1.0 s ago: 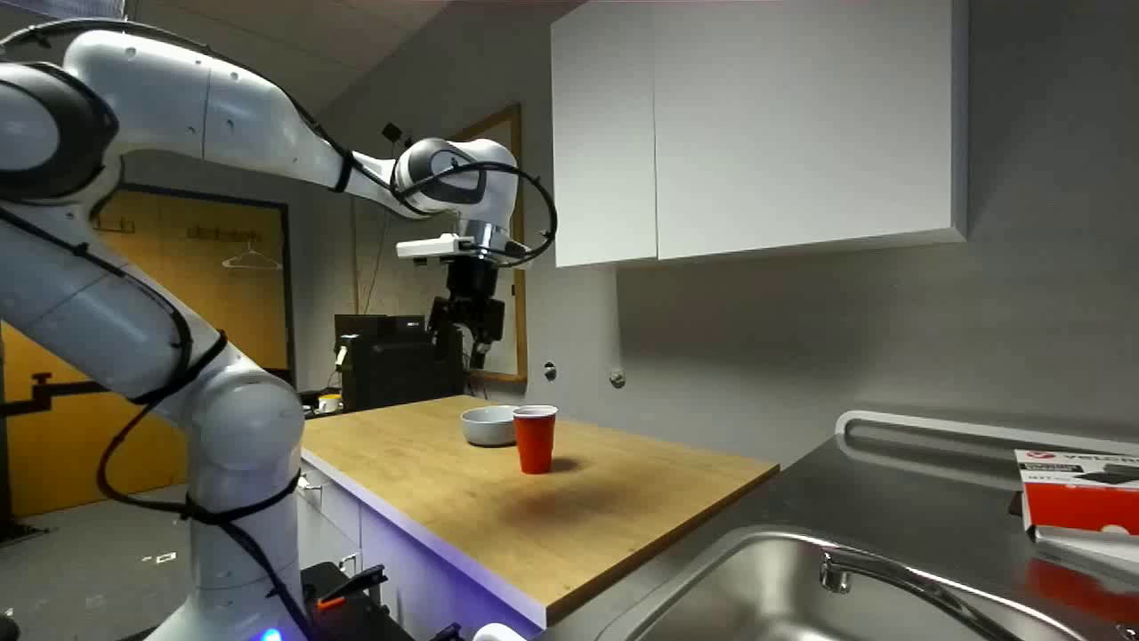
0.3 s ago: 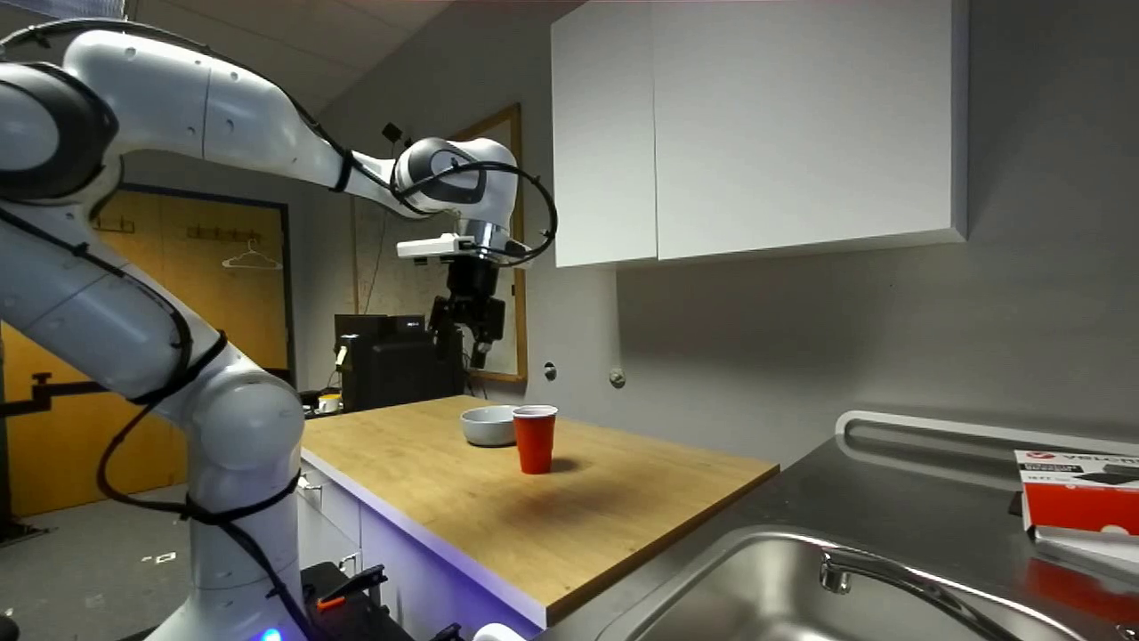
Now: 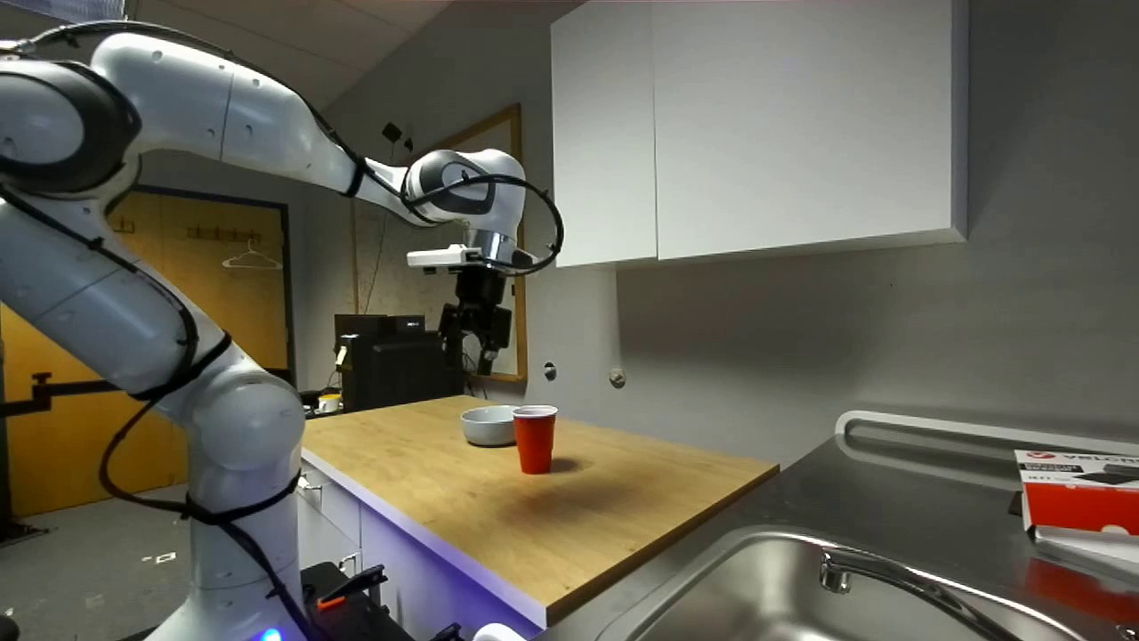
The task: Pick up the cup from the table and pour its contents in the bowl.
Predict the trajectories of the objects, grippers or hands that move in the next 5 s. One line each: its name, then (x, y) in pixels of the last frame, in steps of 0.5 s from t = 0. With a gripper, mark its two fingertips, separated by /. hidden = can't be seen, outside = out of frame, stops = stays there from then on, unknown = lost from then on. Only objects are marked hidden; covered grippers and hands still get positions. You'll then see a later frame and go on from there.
red plastic cup: (534, 438) (534, 438) (534, 438) (534, 438) (536, 438) (544, 438) (548, 440) (520, 406) (502, 384) (501, 377) (502, 371)
gripper: (483, 372)/(449, 366) (511, 389)/(486, 379) (532, 398)/(514, 388) (541, 415)/(526, 408) (558, 423)/(545, 416) (559, 435)/(553, 432) (555, 425)/(554, 425) (523, 392)/(523, 391) (502, 364)/(502, 364) (501, 363)/(500, 364) (498, 355)/(498, 356)

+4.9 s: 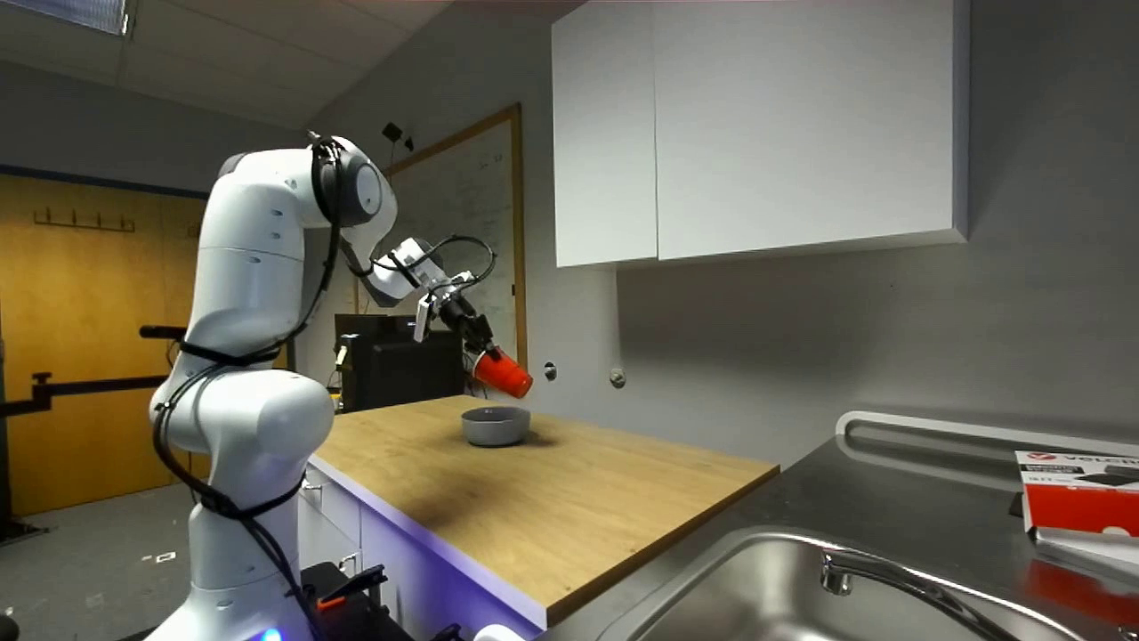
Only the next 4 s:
red plastic cup: (500, 372) (512, 361) (522, 352) (521, 347) (507, 338) (499, 331) stops
gripper: (498, 356)/(497, 358) (504, 346)/(504, 348) (512, 338)/(512, 339) (507, 333)/(507, 334) (485, 320)/(486, 322) stops

